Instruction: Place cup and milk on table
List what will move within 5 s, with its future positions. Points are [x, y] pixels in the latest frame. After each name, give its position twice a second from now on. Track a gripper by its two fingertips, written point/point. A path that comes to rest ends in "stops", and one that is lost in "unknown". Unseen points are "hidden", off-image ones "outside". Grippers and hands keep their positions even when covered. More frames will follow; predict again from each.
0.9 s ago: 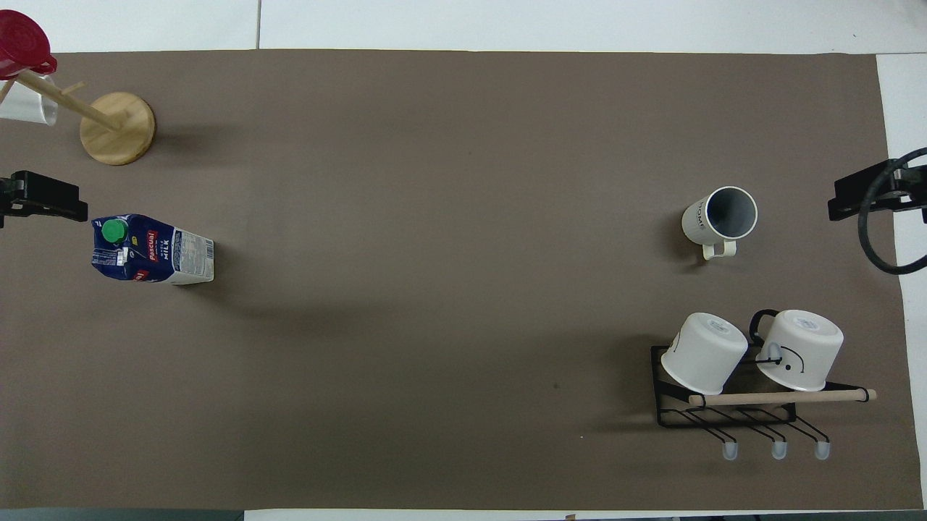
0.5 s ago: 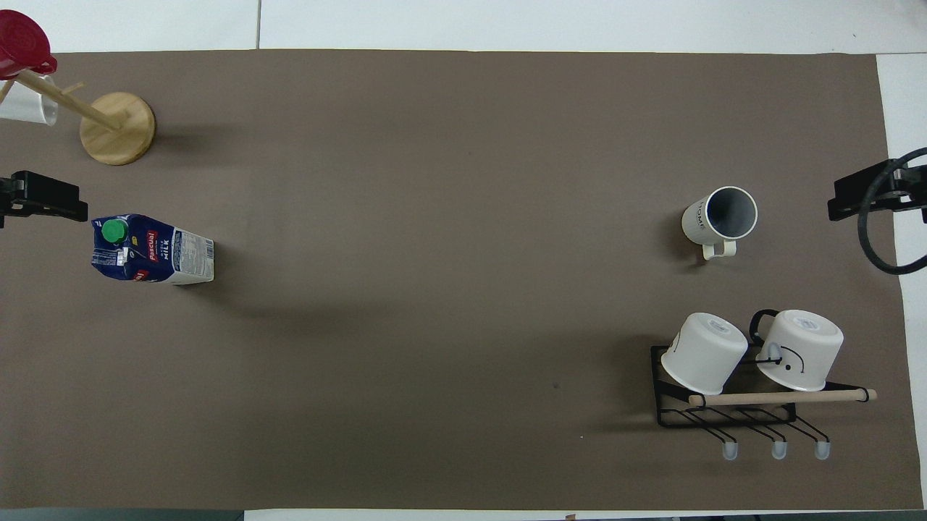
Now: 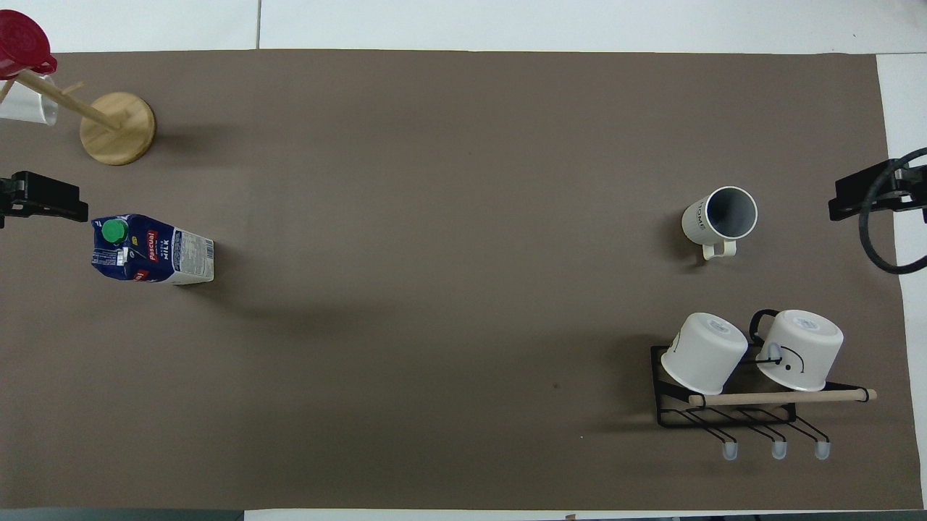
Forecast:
blue milk carton: [152, 250] [152, 250] [152, 250] [152, 250] [152, 250] [152, 250] [144, 242] [110, 243] [103, 260] [105, 260] [221, 250]
white mug with dark interior: [720, 219] [720, 219] [720, 219] [720, 219] [720, 219] [720, 219] [720, 219] [716, 207] [598, 197] [515, 230] [509, 236]
robot's left gripper: [77, 211]/outside [82, 209]/[5, 216] [114, 212]/[44, 219] [142, 225]/[80, 232] [149, 230]/[88, 236] [148, 229]/[90, 236] [130, 224]/[102, 228] [88, 222]/[58, 226] [82, 238]/[51, 242] [82, 238]/[50, 242] [171, 220]/[140, 225]
robot's right gripper: [926, 213]/[837, 210] [925, 213]/[836, 211] [925, 213]/[836, 211] [897, 187]/[818, 194] [829, 168]/[771, 184] [786, 193]/[736, 211] [757, 202]/[735, 210] [741, 196]/[739, 196] [627, 187]/[624, 188] [540, 224]/[537, 224] [528, 232]/[526, 232]

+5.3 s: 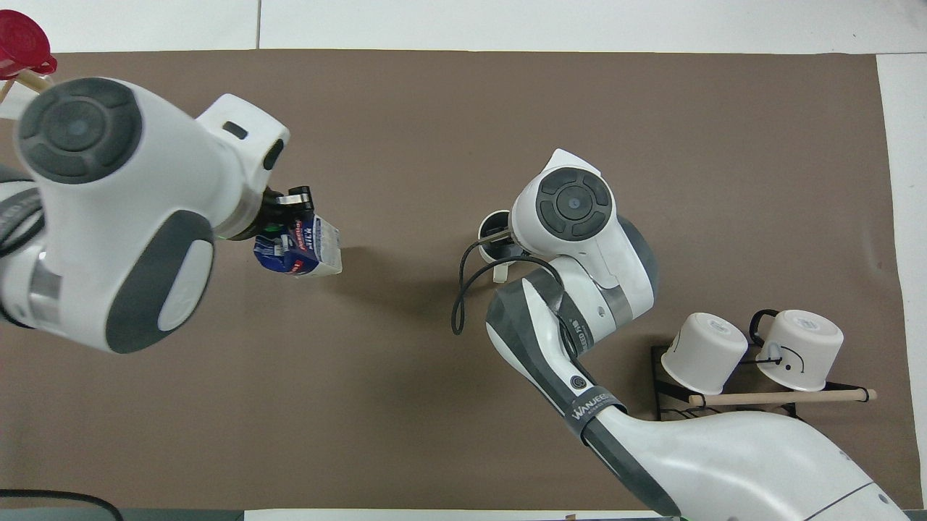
blue milk carton: [297, 243] [382, 234] [427, 230] [438, 231] stops
robot's left gripper: [286, 218]/[257, 224] [385, 214]/[358, 221] [437, 211]/[411, 219] [445, 216]/[419, 223] [455, 212]/[413, 223] [381, 202]/[313, 223] [231, 221]/[158, 234] [110, 212]/[31, 219] [60, 214]/outside [88, 216]/[10, 221] [90, 216]/[11, 222]
robot's right gripper: [529, 232]/[523, 233] [596, 205]/[543, 214] [766, 179]/[694, 176] [903, 208]/[818, 204] [901, 217]/[816, 215] [900, 217]/[816, 216] [900, 217]/[816, 216] [900, 217]/[816, 216] [898, 217]/[814, 216] [911, 217]/[825, 220] [910, 223]/[824, 227]

